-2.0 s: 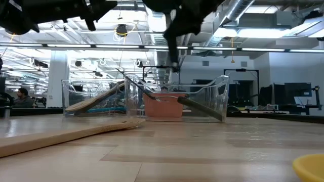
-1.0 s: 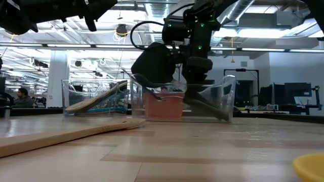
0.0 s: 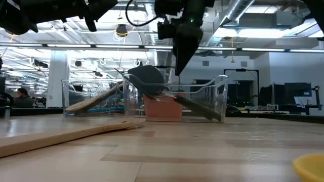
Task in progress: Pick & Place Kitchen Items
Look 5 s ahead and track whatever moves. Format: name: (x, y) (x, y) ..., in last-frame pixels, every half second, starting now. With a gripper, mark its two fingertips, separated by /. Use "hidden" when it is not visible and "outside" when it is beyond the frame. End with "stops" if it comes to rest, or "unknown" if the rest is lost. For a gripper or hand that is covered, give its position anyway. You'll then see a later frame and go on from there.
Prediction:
robot's right gripper: (178, 73)/(177, 75) (226, 61)/(225, 61) (215, 14)/(214, 14) (223, 31)/(223, 32) (215, 37)/(215, 37) (219, 16)/(219, 16) outside outside outside outside outside

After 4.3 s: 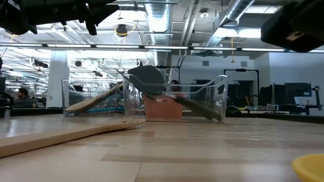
yellow spoon: (311, 168) (310, 169) (310, 170) (309, 170) (305, 169) (275, 149) (254, 135) (251, 129) (255, 140) stops
robot's left gripper: (119, 6)/outside (119, 6)/outside (119, 6)/outside (119, 7)/outside (119, 7)/outside (119, 7)/outside (119, 8)/(118, 0) (119, 8)/(118, 0) (119, 9)/(118, 1) (117, 0)/outside (120, 20)/(115, 6)
robot's right gripper: outside outside outside outside outside outside/(320, 152) outside outside (316, 50)/(315, 51) (312, 60)/(312, 60) outside

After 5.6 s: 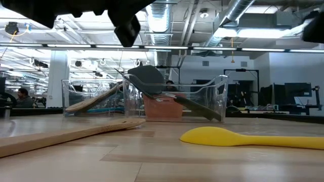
yellow spoon: (255, 140) (255, 140) (255, 140) (256, 139) (257, 138) (259, 133) (260, 127) stops
robot's left gripper: outside outside outside outside outside outside outside outside outside outside (256, 52)/(256, 52)

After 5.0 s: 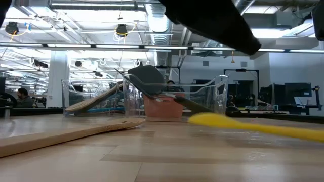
yellow spoon: (260, 127) (259, 126) (259, 127) (258, 132) (258, 134) (255, 125) (252, 139) (252, 139) (257, 127) (267, 120) (294, 121)
robot's left gripper: (256, 52)/(256, 52) (250, 87)/(253, 87) (258, 135)/(265, 146) (258, 141)/(260, 144) (260, 145)/(261, 145) (262, 126)/(262, 126) (262, 121)/(262, 121) (237, 123)/(237, 123) (226, 93)/(226, 93) (218, 78)/(219, 78) (182, 90)/(182, 93)

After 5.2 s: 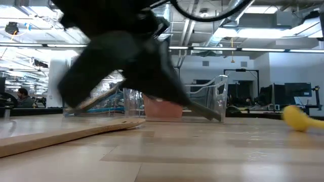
yellow spoon: (305, 121) (302, 124) (298, 123) (301, 124) (299, 125) stops
robot's left gripper: (187, 103)/(187, 104) (205, 98)/(205, 100) (215, 91)/(216, 92) (193, 61)/(193, 61) (104, 23)/(104, 23) (80, 3)/(80, 3) (79, 13)/(78, 12) (83, 12)/(83, 12) stops
robot's right gripper: outside outside outside outside (278, 91)/(278, 91) (273, 62)/(273, 62) (277, 69)/(277, 69) (227, 73)/(227, 73) (208, 72)/(208, 72) (289, 69)/(289, 69) (313, 74)/(317, 75)

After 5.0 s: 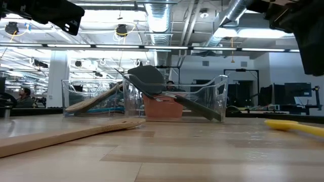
yellow spoon: (298, 127) (298, 127) (298, 127) (298, 127) (298, 127) (295, 117) (289, 99) (254, 59) (200, 43) (181, 24) (169, 38)
robot's left gripper: (83, 12)/(83, 11) (83, 12)/(83, 12) (83, 12)/(83, 12) (83, 12)/(83, 12) (83, 12)/(83, 12) (83, 12)/(83, 12) (83, 12)/(83, 12) (83, 12)/(83, 11) (102, 10)/(101, 7) (130, 18)/(130, 8) (152, 13)/(152, 1)
robot's right gripper: (313, 74)/(317, 75) (288, 74)/(320, 80) (286, 72)/(319, 80) (300, 109)/outside (309, 148)/outside (323, 150)/outside (306, 105)/(310, 105) (239, 61)/(242, 62) (199, 46)/(201, 47) (178, 22)/(180, 22) (165, 37)/(167, 37)

